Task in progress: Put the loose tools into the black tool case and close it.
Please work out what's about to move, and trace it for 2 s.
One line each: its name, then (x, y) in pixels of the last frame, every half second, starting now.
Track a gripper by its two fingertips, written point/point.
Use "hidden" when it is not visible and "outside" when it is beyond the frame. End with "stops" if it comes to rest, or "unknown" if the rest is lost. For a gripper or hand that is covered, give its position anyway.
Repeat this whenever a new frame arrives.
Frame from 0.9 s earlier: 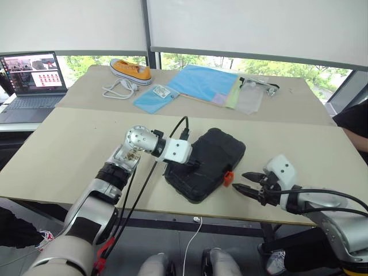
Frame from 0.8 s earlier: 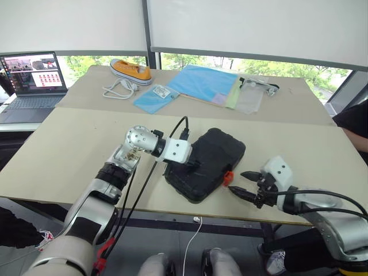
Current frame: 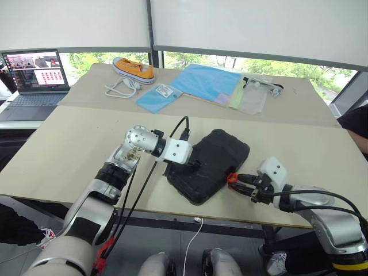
right gripper: (229, 184)/(235, 177) (228, 185)/(239, 171) (232, 186)/(236, 181) (229, 179)/(229, 177) (223, 170)/(223, 168)

